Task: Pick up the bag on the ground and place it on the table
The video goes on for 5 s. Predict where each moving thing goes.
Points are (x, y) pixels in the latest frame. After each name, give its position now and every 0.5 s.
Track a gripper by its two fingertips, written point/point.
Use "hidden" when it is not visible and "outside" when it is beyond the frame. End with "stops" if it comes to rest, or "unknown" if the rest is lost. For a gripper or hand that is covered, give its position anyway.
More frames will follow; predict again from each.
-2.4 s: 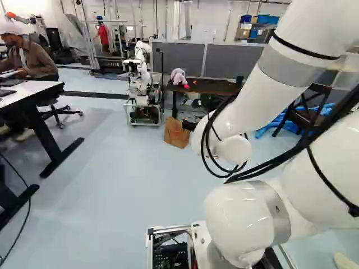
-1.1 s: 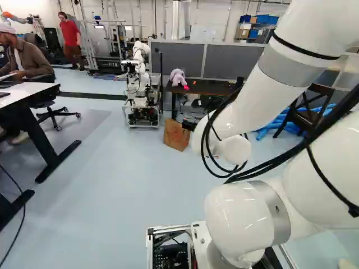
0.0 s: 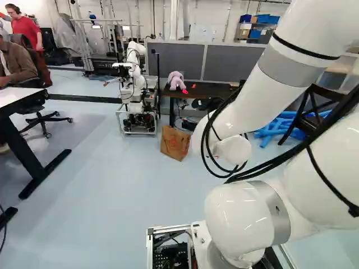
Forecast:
brown paper bag: (175, 143) (174, 150) (174, 159) (177, 169) (179, 178) (181, 186) (182, 189) stops
robot's right gripper: (186, 121)/(210, 120) (186, 121)/(210, 120) (186, 121)/(210, 120) (186, 121)/(210, 120) (186, 121)/(210, 120) (185, 120)/(209, 119) (183, 119)/(207, 118) (180, 125)/(202, 124) (177, 133)/(198, 131) (174, 137)/(194, 135) (171, 142)/(190, 139)

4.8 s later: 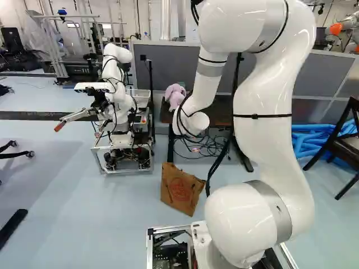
robot's right gripper: (172, 140)/(192, 138) (169, 144)/(187, 141) (167, 147)/(185, 143) (168, 155)/(184, 149) (169, 162)/(185, 156) (170, 168)/(183, 158) (172, 173)/(181, 160) (172, 177)/(181, 164) (173, 182)/(181, 168) (173, 185)/(181, 172) (173, 188)/(181, 174)

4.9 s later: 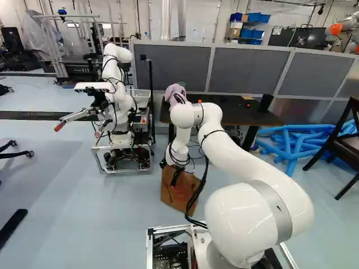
brown paper bag: (181, 190) (181, 190) (181, 191) (181, 191) (181, 190) (181, 190) (181, 189) (183, 186) (184, 184) stops
robot's right gripper: (173, 187)/(181, 174) (175, 186)/(179, 179) (177, 183)/(178, 182) (177, 183)/(178, 182) (177, 183)/(178, 182) (177, 183)/(178, 182) (178, 182)/(178, 181) (179, 180)/(179, 179) (179, 177)/(179, 176) (180, 176)/(180, 175) (180, 174)/(181, 174)

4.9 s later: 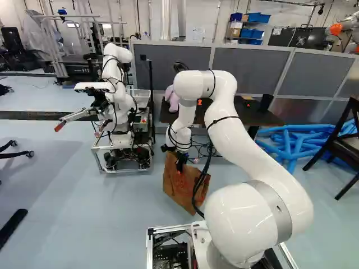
brown paper bag: (185, 183) (186, 182) (186, 180) (187, 179) (188, 177) (191, 176) (195, 176) (198, 173) (202, 170) (205, 165) (209, 158)
robot's right gripper: (180, 175)/(181, 174) (180, 173)/(181, 172) (181, 171)/(182, 171) (181, 169)/(182, 169) (182, 168)/(183, 167) (185, 166)/(185, 165) (188, 165)/(189, 164) (191, 163)/(192, 162) (193, 159)/(195, 158) (196, 154)/(197, 153) (198, 146)/(199, 146)

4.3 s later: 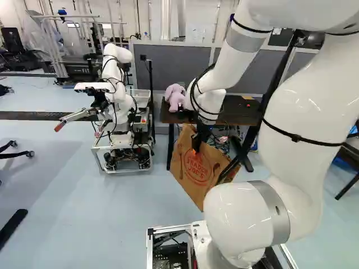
brown paper bag: (204, 168) (207, 161) (211, 154) (214, 147) (217, 144) (220, 141) (222, 137) (223, 132) (224, 128) stops
robot's right gripper: (195, 156)/(196, 155) (197, 149)/(198, 149) (200, 143)/(201, 142) (204, 138)/(205, 137) (207, 135)/(208, 135) (208, 131)/(209, 131) (208, 126)/(209, 125) (209, 119)/(210, 119) (209, 114)/(211, 113) stops

